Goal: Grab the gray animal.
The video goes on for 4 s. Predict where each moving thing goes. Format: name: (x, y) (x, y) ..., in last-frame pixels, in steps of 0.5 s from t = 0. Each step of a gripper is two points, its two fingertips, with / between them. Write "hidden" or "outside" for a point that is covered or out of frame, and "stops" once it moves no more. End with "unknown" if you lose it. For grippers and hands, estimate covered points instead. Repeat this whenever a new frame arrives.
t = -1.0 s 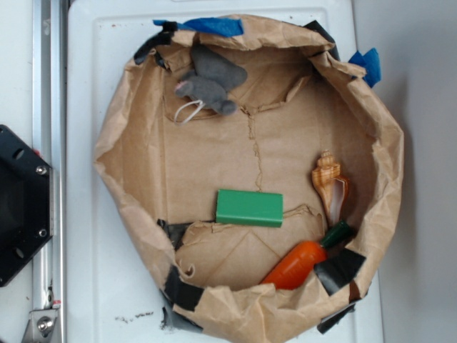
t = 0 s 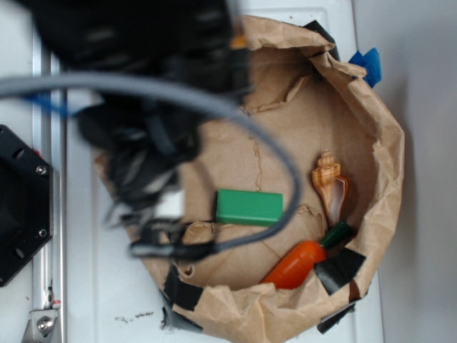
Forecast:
gray plush mouse: hidden (211, 80) (211, 80) hidden hidden hidden hidden hidden (227, 74)
black robot gripper: (161, 64)/(218, 77) (241, 40)/(291, 63) (270, 32)/(313, 63) (255, 102)/(288, 68) (206, 120)/(247, 91) (200, 100)/(240, 74) (199, 94)/(236, 71) (209, 85)/(226, 76) (217, 73)/(237, 74)

